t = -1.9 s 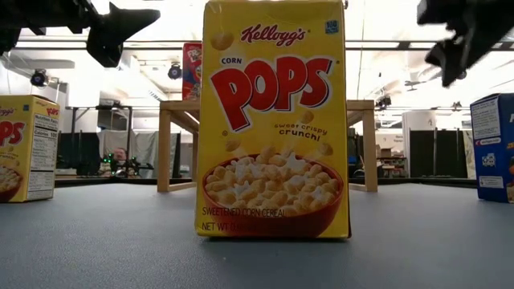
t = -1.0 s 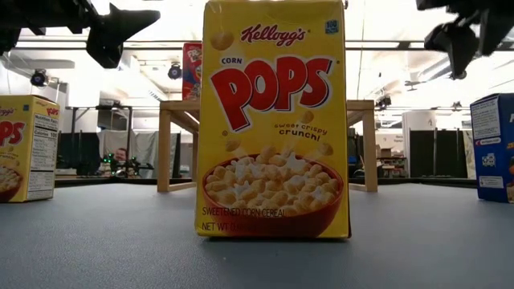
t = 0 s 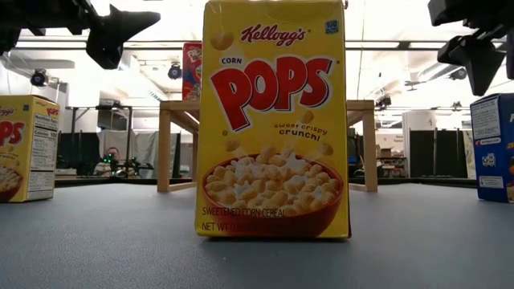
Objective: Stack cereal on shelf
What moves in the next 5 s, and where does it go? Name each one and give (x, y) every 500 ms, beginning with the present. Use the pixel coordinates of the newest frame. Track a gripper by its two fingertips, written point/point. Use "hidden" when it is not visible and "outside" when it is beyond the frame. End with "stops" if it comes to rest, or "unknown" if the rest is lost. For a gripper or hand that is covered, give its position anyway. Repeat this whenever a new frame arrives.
blue Frosted Flakes box: (510, 149) (510, 149) (510, 149) (506, 149) (499, 148) (497, 148) (494, 148) (492, 147) (491, 147) (484, 128) (449, 79)
robot's left gripper: (159, 14)/outside (160, 19)/outside (162, 22)/outside (162, 22)/outside (162, 22)/outside (163, 22)/outside outside (201, 2)/outside (203, 4)/outside (208, 8)/outside (227, 7)/outside
robot's right gripper: (509, 83)/(477, 98) outside/(471, 110) outside/(474, 129) (512, 130)/(476, 145) (480, 147)/(454, 161) (480, 154)/(454, 168) (478, 143)/(451, 159) (477, 145)/(451, 160) (469, 146)/(452, 157) (459, 114)/(444, 127) (424, 47)/(411, 64)

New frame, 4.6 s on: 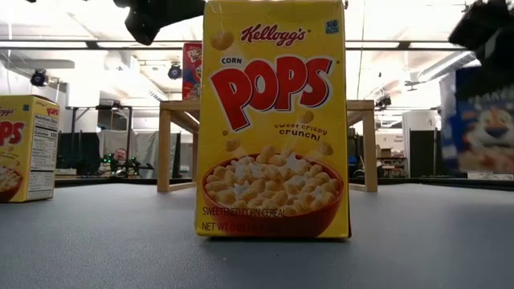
blue Frosted Flakes box: (482, 121) (441, 68) (399, 15) hidden hidden hidden hidden hidden hidden hidden hidden
robot's left gripper: (210, 7)/outside outside (285, 14)/outside (281, 28)/outside (233, 26)/outside (210, 23)/outside stops
robot's right gripper: (452, 102)/(439, 116) (415, 28)/(401, 46) outside outside (270, 10)/(267, 21) (250, 54)/(248, 63) (254, 52)/(253, 62) (252, 55)/(251, 65) (251, 55)/(251, 66) (252, 53)/(251, 67) (262, 54)/(261, 67)

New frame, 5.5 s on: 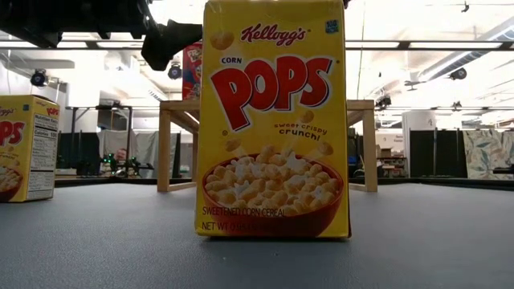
robot's left gripper: (211, 27)/outside (211, 27)/outside (211, 32)/outside (211, 34)/outside (211, 34)/outside (211, 34)/outside (211, 34)/outside (211, 34)/outside (210, 34)/outside (184, 50)/(178, 16) (144, 59)/(137, 31)
robot's right gripper: (276, 21)/(275, 33) (265, 35)/(264, 40) (255, 53)/(253, 59) (258, 61)/(256, 67) (261, 64)/(260, 68) (265, 63)/(265, 67) (265, 62)/(264, 67) (266, 44)/(266, 51) (288, 13)/(285, 24) outside/(304, 11) outside/(323, 11)

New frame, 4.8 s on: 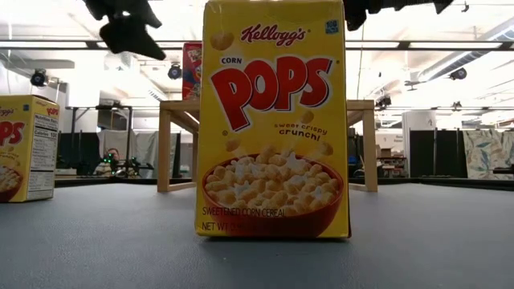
yellow Corn Pops box: (16, 149) (16, 149) (16, 149) (16, 149) (34, 131) (78, 88) (122, 44) (179, 18) (219, 12) stops
robot's left gripper: (163, 57)/(158, 28) (68, 83)/(55, 57) (26, 95)/outside (23, 129)/outside (21, 134)/outside (24, 119)/(3, 111) (107, 38)/(97, 26) (163, 3)/outside (202, 3)/outside (204, 6)/outside (203, 7)/outside
robot's right gripper: outside/(316, 6) (332, 7)/(324, 21) (329, 13)/(322, 26) (323, 23)/(315, 35) (318, 23)/(312, 35) (318, 23)/(312, 35) (319, 15)/(311, 30) outside outside/(265, 8) (230, 2)/(232, 17) (224, 6)/(226, 17)

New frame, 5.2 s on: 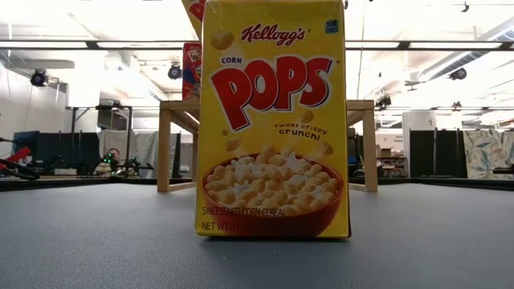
robot's left gripper: (204, 7)/outside (205, 7)/outside (201, 8)/outside outside outside outside outside outside outside (170, 2)/outside (174, 10)/outside
robot's right gripper: (225, 8)/(226, 17) (229, 13)/(230, 20) (250, 2)/(250, 10) outside (320, 6)/(321, 13) (320, 39)/(321, 43) (326, 58)/(326, 62) (325, 76)/(324, 81) (323, 94)/(322, 99) (325, 89)/(322, 96) (328, 78)/(324, 87)

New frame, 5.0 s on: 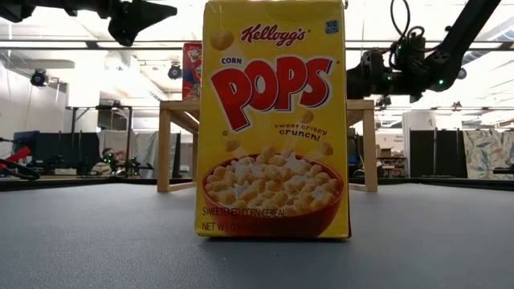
yellow Corn Pops box: (273, 120) (273, 120) (273, 120) (274, 117) (274, 118) (273, 121) (273, 121) (274, 121) (273, 122) (271, 124) (279, 34)
robot's left gripper: (174, 10)/outside (177, 14)/outside (215, 7)/outside (243, 53)/(230, 13) (241, 43)/(224, 4) (220, 19)/outside (193, 10)/outside (204, 85)/(172, 38) (245, 125)/(230, 90) (254, 130)/(250, 115) (263, 43)/(260, 24)
robot's right gripper: (328, 78)/(324, 87) (339, 66)/(337, 73) (353, 26)/(349, 37) outside/(349, 9) (352, 6)/(344, 19) (351, 8)/(342, 22) stops

